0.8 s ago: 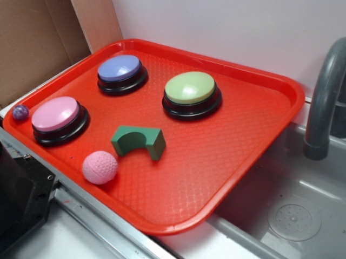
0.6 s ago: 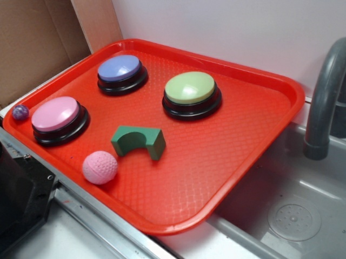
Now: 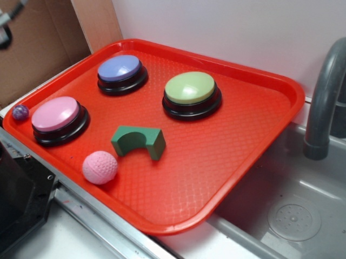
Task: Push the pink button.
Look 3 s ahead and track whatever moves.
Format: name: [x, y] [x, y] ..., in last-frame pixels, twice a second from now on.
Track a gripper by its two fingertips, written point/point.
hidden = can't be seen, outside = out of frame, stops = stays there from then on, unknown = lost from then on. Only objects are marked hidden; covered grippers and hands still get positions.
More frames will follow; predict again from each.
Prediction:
robot's right gripper: outside/[10, 49] [24, 76]/[46, 92] [31, 82]/[53, 99] [50, 91]/[72, 109] [66, 93]/[89, 111] [47, 79]/[71, 96] [55, 73]/[78, 87]

